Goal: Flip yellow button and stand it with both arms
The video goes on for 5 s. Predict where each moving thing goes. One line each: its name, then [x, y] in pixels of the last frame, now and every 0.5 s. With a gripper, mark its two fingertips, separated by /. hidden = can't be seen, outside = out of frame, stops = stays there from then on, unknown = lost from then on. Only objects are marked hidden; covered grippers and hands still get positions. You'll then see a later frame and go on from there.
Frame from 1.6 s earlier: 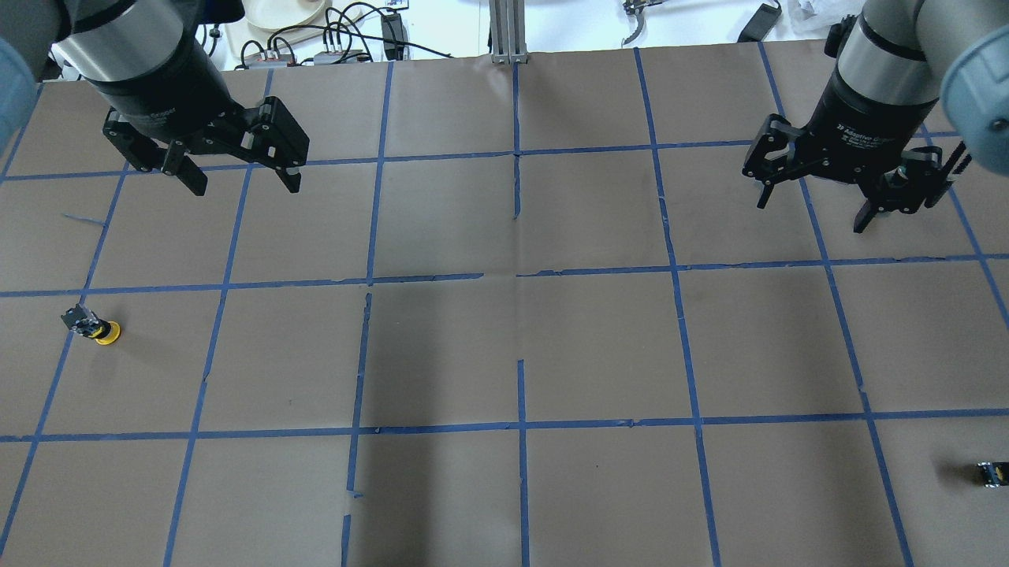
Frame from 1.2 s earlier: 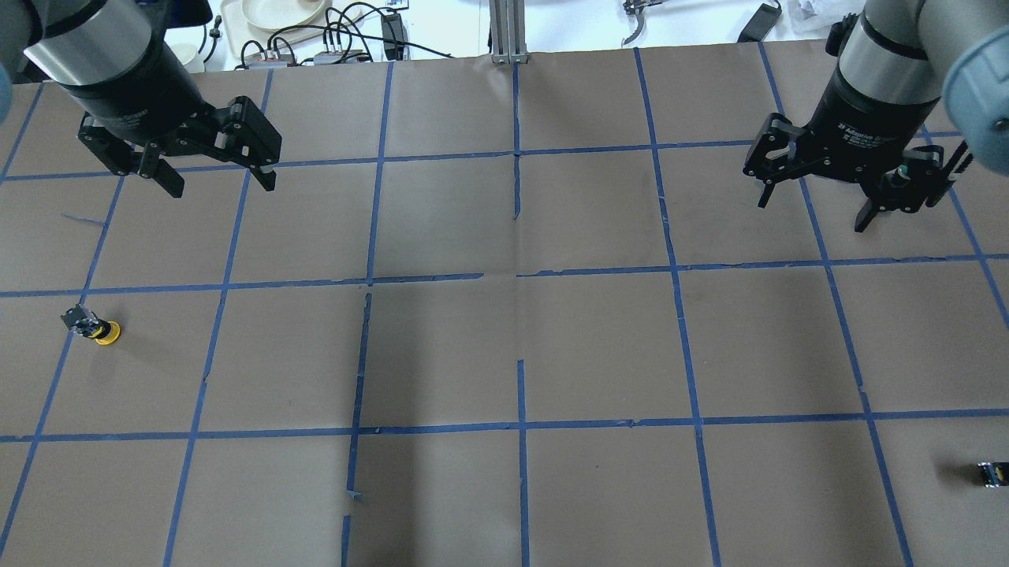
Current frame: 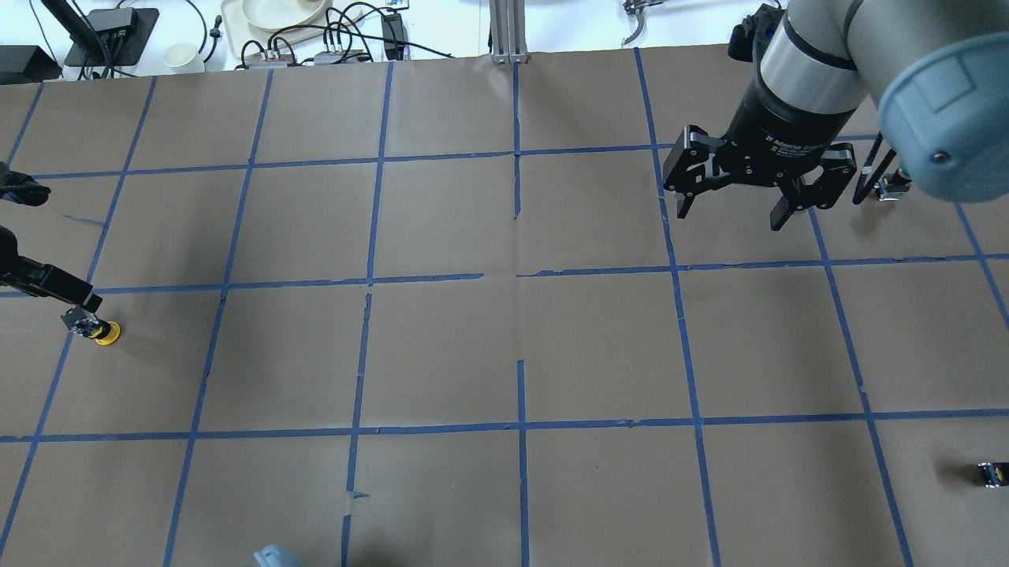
yellow push button: [91, 326] [91, 326] [91, 326] [91, 326] [92, 324] [97, 317] [135, 300] [240, 264] [352, 226] [455, 184] [516, 158]
robot's left gripper: [41, 290]/[95, 304] [46, 293]/[85, 319] [72, 301]/[102, 332] [78, 305]/[100, 333] [76, 306]/[97, 333] [84, 308]/[96, 323] [119, 286]/[131, 300] [223, 270]/[235, 274] [337, 248]/[342, 239] [460, 175]/[459, 152] [521, 165]/[517, 139]
robot's right gripper: [684, 212]/[770, 224] [682, 212]/[767, 222] [681, 213]/[766, 224] [709, 203]/[793, 222] [708, 210]/[786, 232] [699, 208]/[772, 229] [697, 209]/[769, 230] [699, 207]/[770, 229] [711, 178]/[778, 211] [676, 90]/[717, 157] [650, 45]/[675, 132]

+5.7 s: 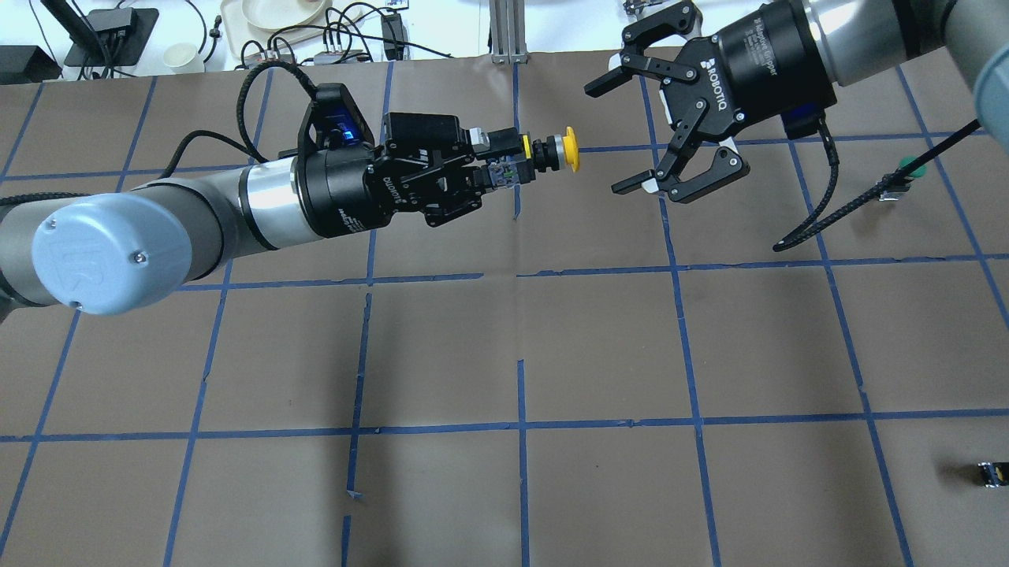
yellow push button: [530, 158] [533, 159] [533, 159] [533, 159] [532, 158] [539, 152] [601, 167] [709, 214] [817, 260] [880, 284] [908, 291]
robot's left gripper: [528, 166]/[524, 140] [529, 167]/[526, 142] [529, 168]/[526, 142] [529, 167]/[525, 142] [529, 166]/[525, 141] [527, 177]/[521, 138] [506, 216]/[504, 166] [439, 255]/[456, 224] [360, 259]/[406, 244] [258, 219]/[330, 222] [221, 191]/[304, 189]
robot's right gripper: [587, 98]/[612, 188] [572, 93]/[596, 186] [564, 100]/[587, 190] [557, 108]/[580, 193] [553, 134]/[564, 175] [558, 130]/[568, 171] [615, 116]/[625, 155] [717, 169]/[739, 197] [814, 238]/[842, 243] [898, 280]/[916, 267] [941, 299]/[949, 277]

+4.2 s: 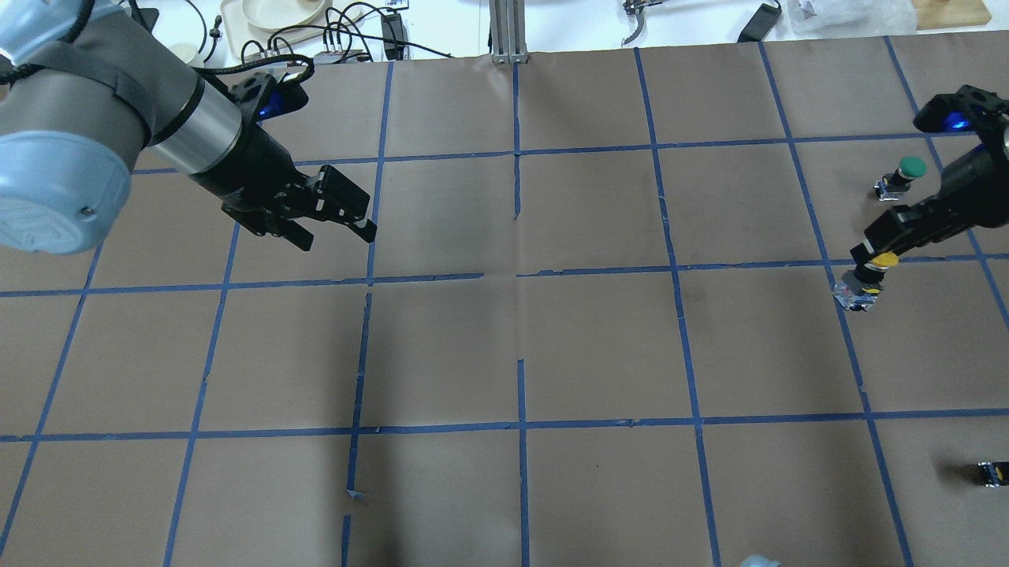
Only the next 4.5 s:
yellow push button: [864, 280] [892, 287] [920, 293] [946, 299] stops
robot's left gripper: [314, 245]/[372, 237] [234, 206]/[313, 209] [223, 183]/[306, 179] [227, 183]/[309, 177] [225, 179]/[307, 172] [224, 178]/[306, 172] stops
robot's right gripper: [857, 257]/[881, 253] [923, 291]/[936, 272] [949, 299]/[954, 277] [950, 301]/[952, 277] [954, 303]/[955, 276] [960, 309]/[967, 264] [985, 285]/outside [978, 236]/outside [872, 186]/[953, 212] [767, 183]/[860, 202]

